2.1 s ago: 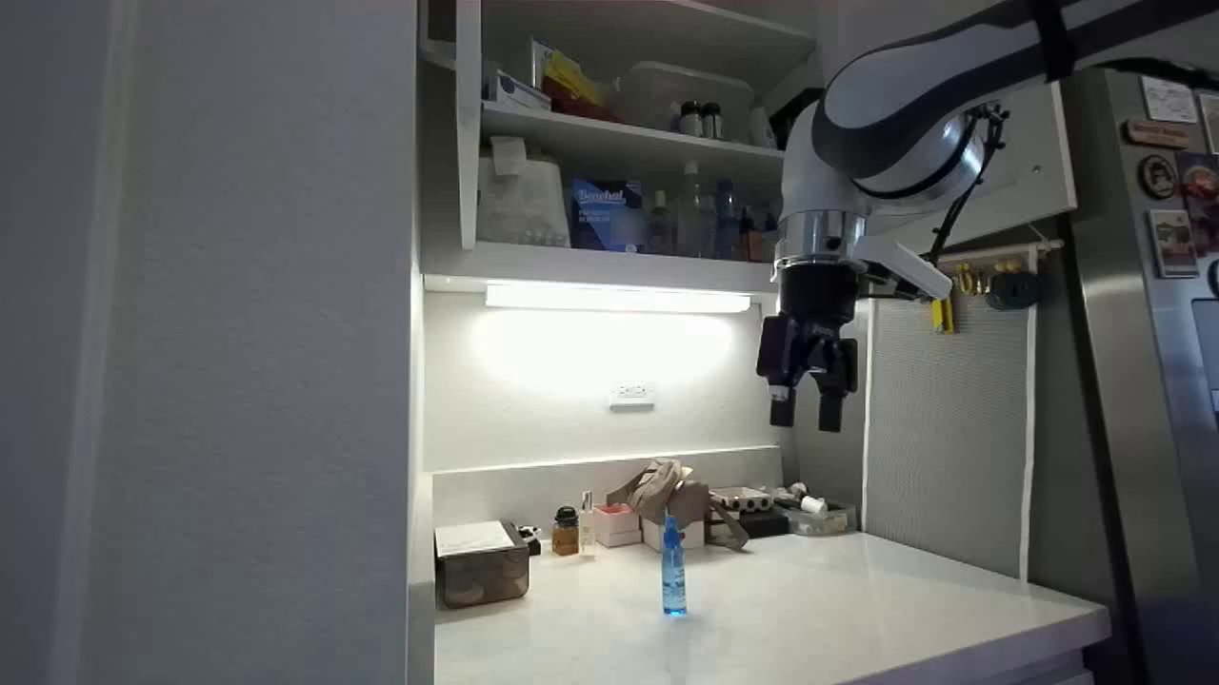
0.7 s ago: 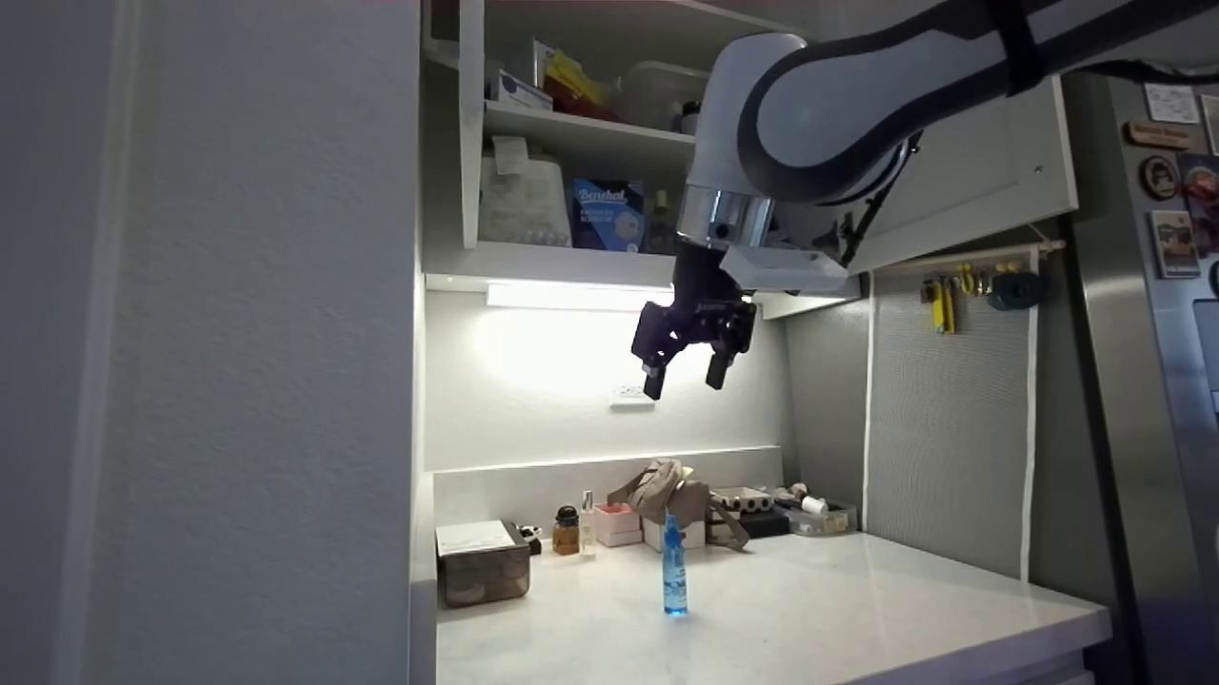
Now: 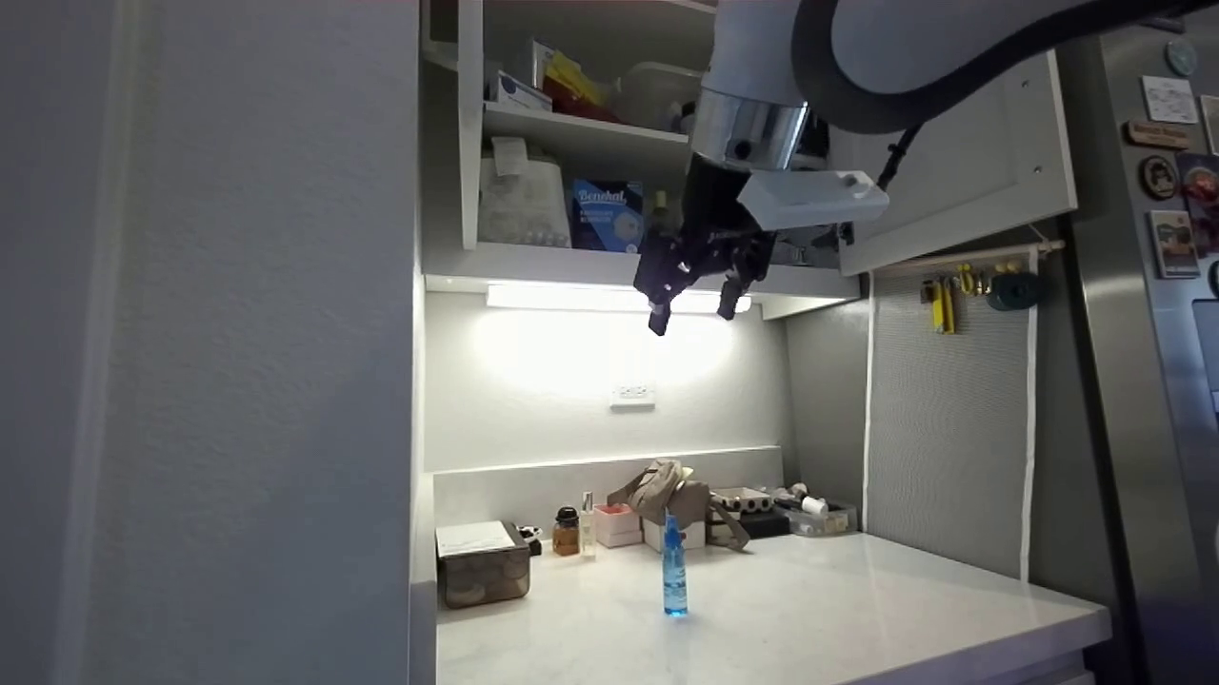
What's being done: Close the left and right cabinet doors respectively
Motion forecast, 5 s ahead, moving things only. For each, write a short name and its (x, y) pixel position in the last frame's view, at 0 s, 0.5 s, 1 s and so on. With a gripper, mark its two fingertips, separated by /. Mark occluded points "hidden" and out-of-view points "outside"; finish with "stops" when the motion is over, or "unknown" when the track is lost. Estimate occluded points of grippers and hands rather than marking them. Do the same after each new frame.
gripper: (719, 314)/(657, 329) (724, 262)/(661, 272) (709, 213)/(658, 216) (666, 172)/(621, 155) (641, 124)/(595, 88) (616, 78)/(573, 20) (588, 73)/(548, 12) (538, 96)/(495, 41) (501, 87)/(452, 31) (488, 66)/(435, 30) (503, 77)/(464, 61)

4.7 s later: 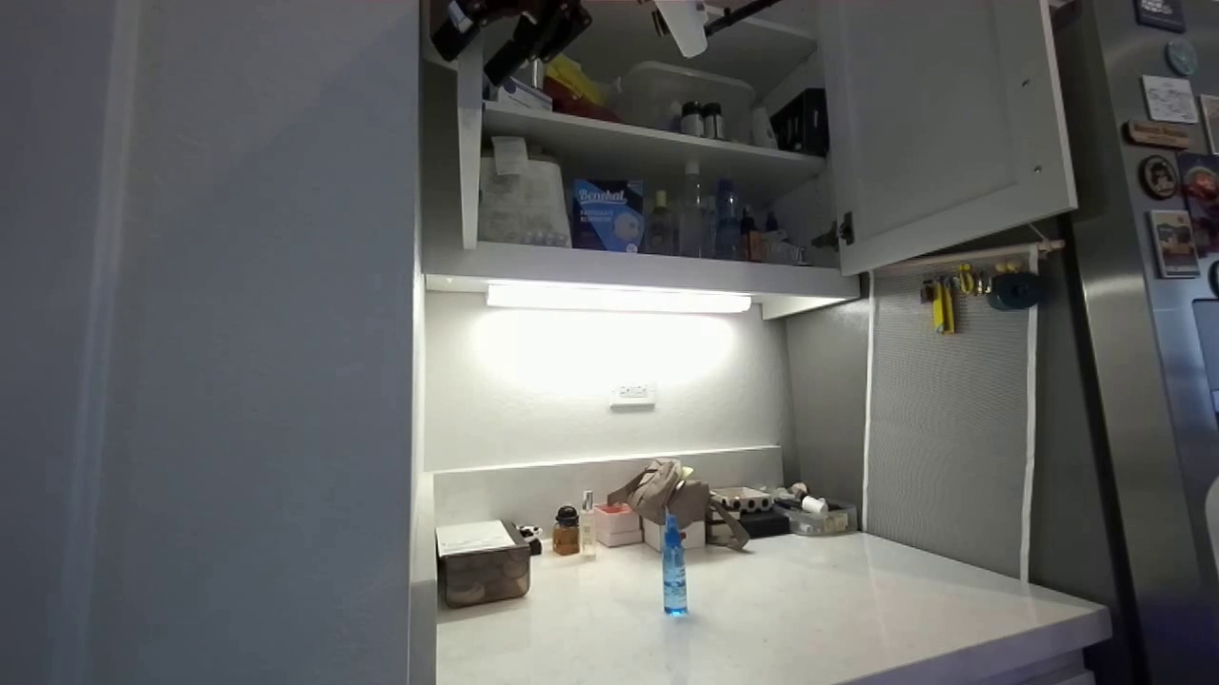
white cabinet door with metal handle: (469, 110) (498, 101) (528, 97) (559, 102) (580, 110) (586, 117) (583, 121) (580, 124) (576, 126) stops
gripper: (489, 74)/(443, 50) (522, 80)/(485, 67) (611, 79)/(563, 69) (708, 68)/(653, 61) (777, 90)/(726, 90) (811, 130)/(763, 131) (790, 168)/(744, 171) (815, 193)/(767, 197) (849, 186)/(799, 189) (902, 160)/(851, 157) (960, 126)/(906, 119)

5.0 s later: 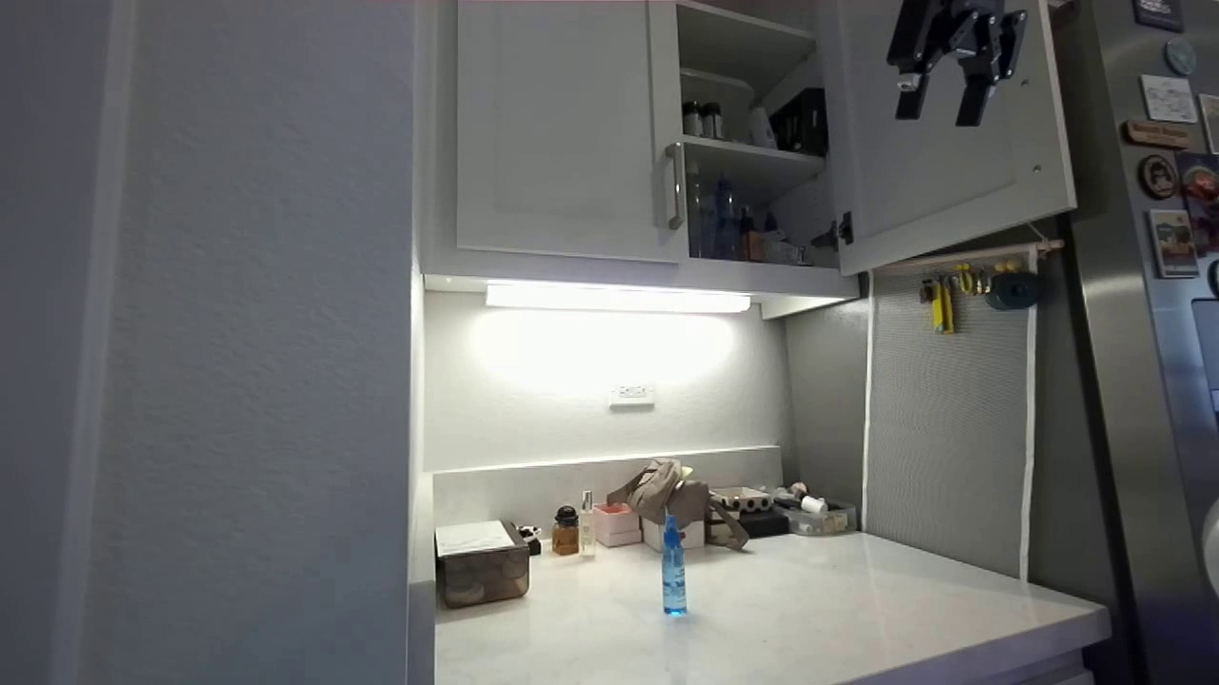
gripper: (960, 126)/(906, 119) (1026, 99)/(968, 88) (1092, 86)/(1025, 71) (1129, 84)/(1057, 70) (1154, 78)/(1076, 72) (1166, 73)/(1080, 81) (1172, 77)/(1087, 95) (1148, 84)/(1072, 107) (1084, 106)/(1021, 124) (1078, 102)/(1020, 121) (1078, 106)/(1033, 119)

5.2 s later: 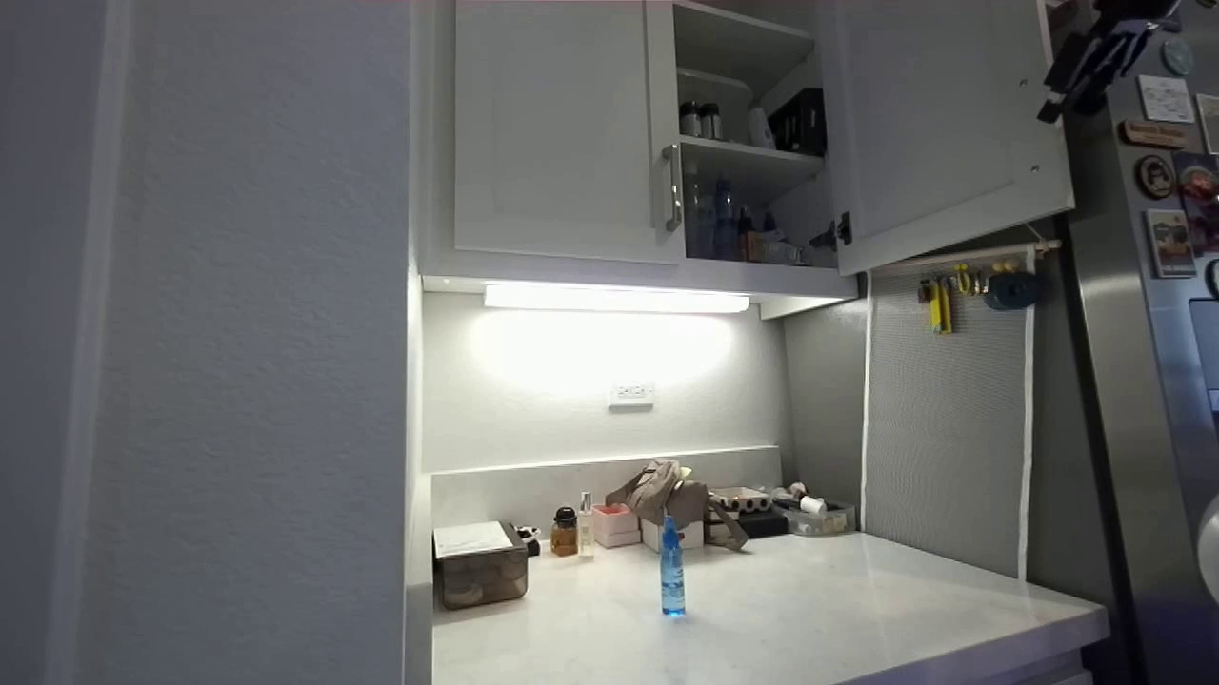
white cabinet door with metal handle: (943, 120) (938, 120) (935, 120) (934, 120) (926, 120) (897, 118) (840, 119) (810, 122) (802, 124) stops
gripper: (1077, 109)/(1045, 118) (1042, 128)/(1031, 130) (1023, 137)/(1010, 137) (1020, 135)/(1005, 128) (1010, 133)/(991, 125) (964, 129)/(949, 120) (860, 175)/(855, 152) (830, 218)/(815, 198) (838, 186)/(824, 178) (813, 167)/(812, 166) (797, 177)/(797, 177)

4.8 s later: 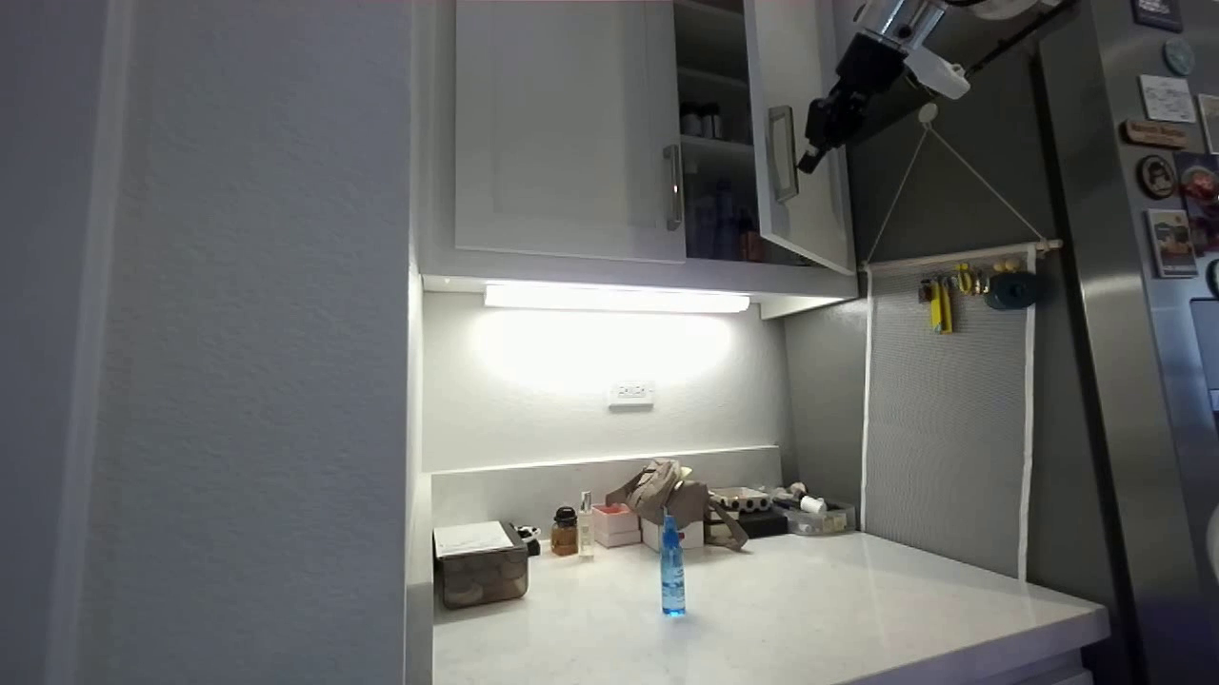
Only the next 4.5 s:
white cabinet door with metal handle: (796, 126) (787, 127) (777, 130) (767, 132) (761, 133) stops
gripper: (804, 170)/(804, 170) (784, 185)/(784, 185) (759, 193)/(759, 193) (744, 199)/(743, 199) (733, 207)/(733, 207) (730, 207)/(729, 207) (733, 203)/(733, 203) (733, 211)/(727, 213) (759, 221)/(735, 226) (809, 202)/(777, 202)

